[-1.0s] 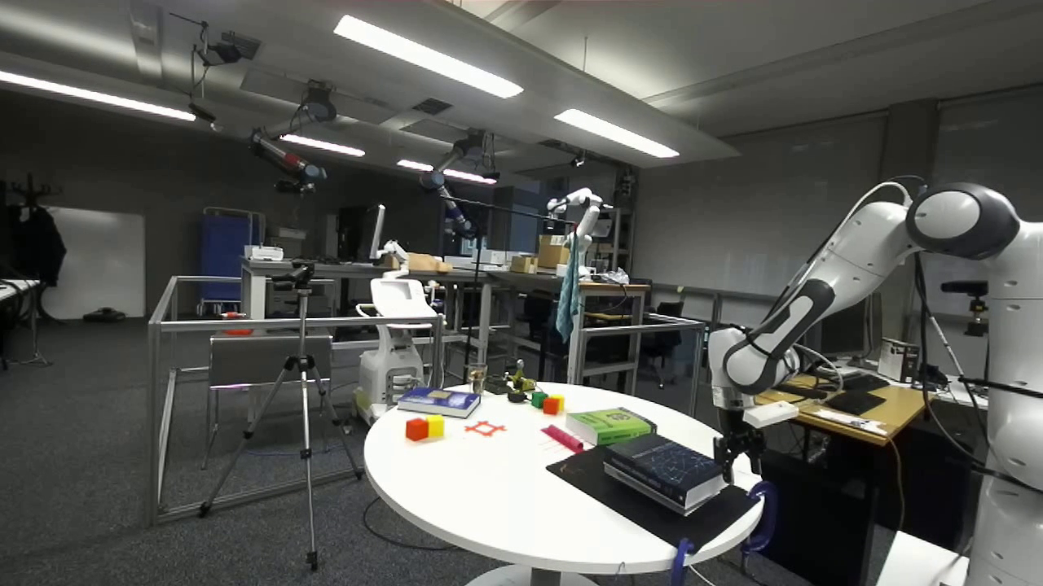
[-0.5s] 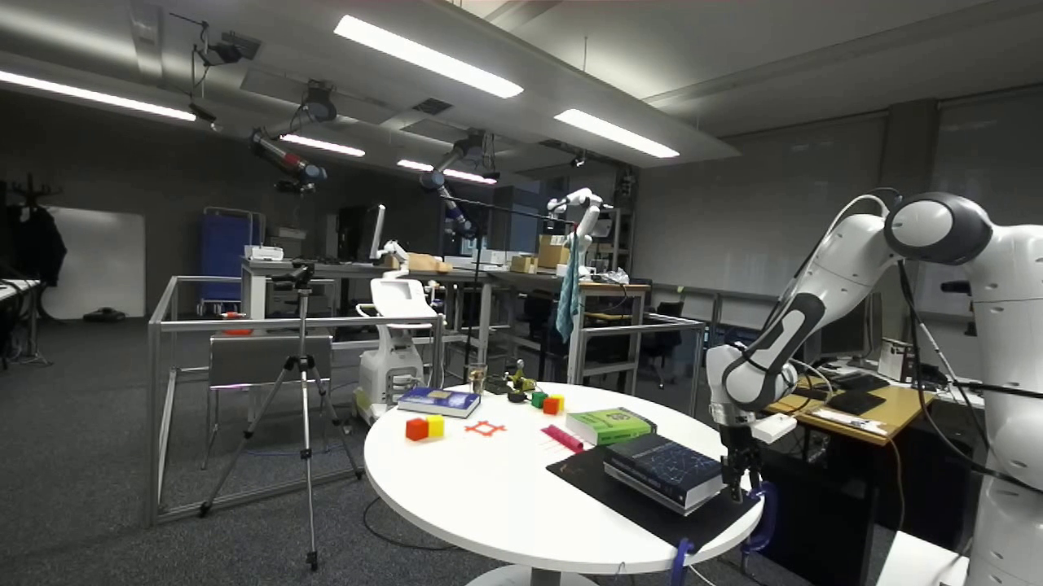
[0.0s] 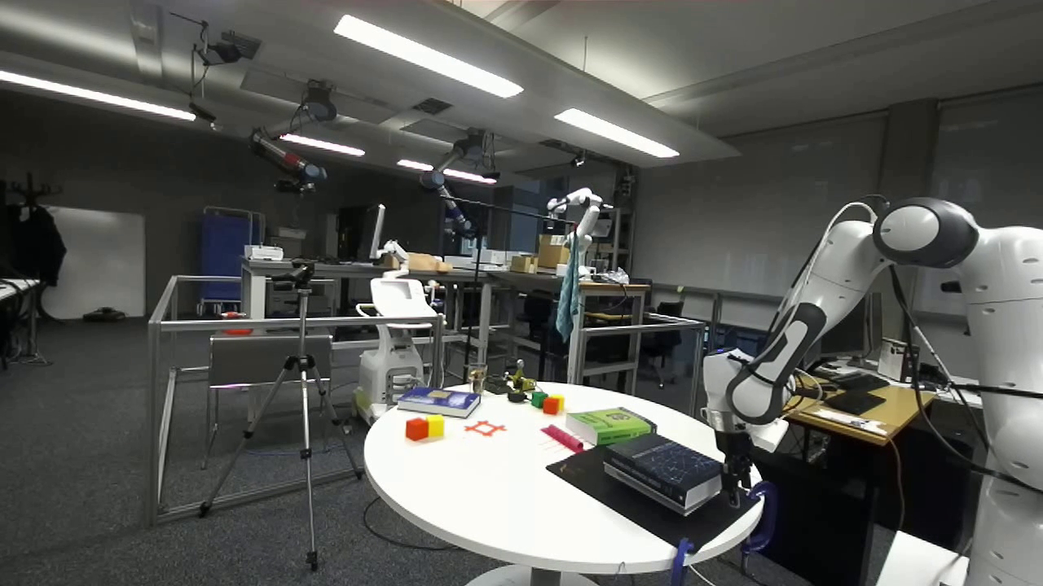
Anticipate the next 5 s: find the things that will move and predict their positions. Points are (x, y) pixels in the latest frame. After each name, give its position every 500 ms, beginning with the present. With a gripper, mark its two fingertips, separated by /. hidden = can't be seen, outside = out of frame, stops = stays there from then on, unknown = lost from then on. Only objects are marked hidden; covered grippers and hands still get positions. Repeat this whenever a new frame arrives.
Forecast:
gripper: (745, 487)/(735, 505) (738, 485)/(725, 501) (737, 483)/(721, 499) (731, 479)/(715, 495) (728, 481)/(715, 497) (725, 476)/(713, 492) (724, 474)/(711, 490) (727, 475)/(710, 489) (729, 475)/(708, 487) (728, 477)/(707, 490) (718, 481)/(699, 497)

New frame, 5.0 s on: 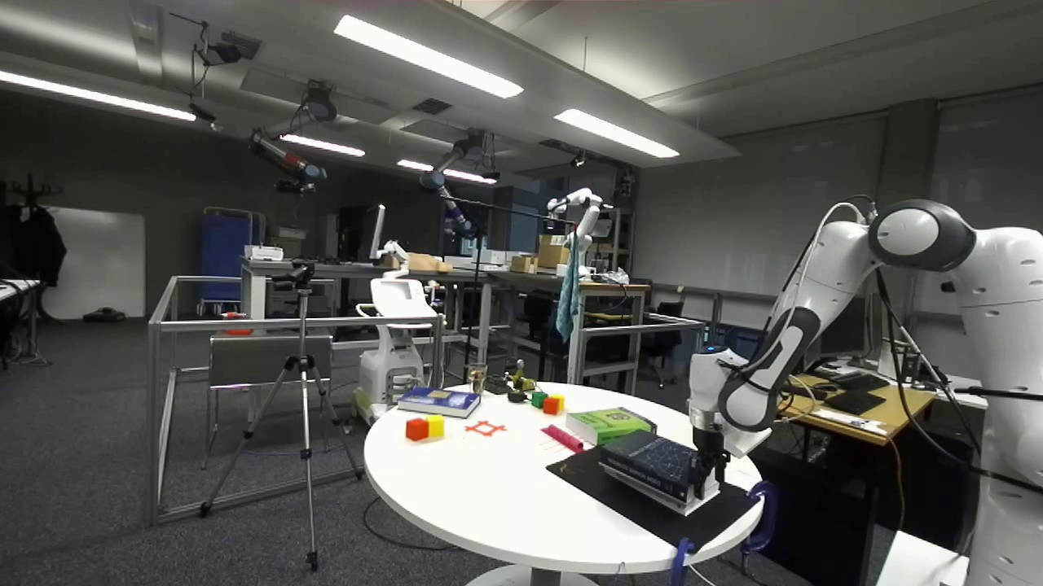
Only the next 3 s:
gripper: (718, 481)/(699, 497) (711, 481)/(693, 497) (708, 474)/(688, 490) (714, 474)/(695, 492) (711, 445)/(692, 462) (703, 398)/(681, 413) (725, 366)/(702, 379)

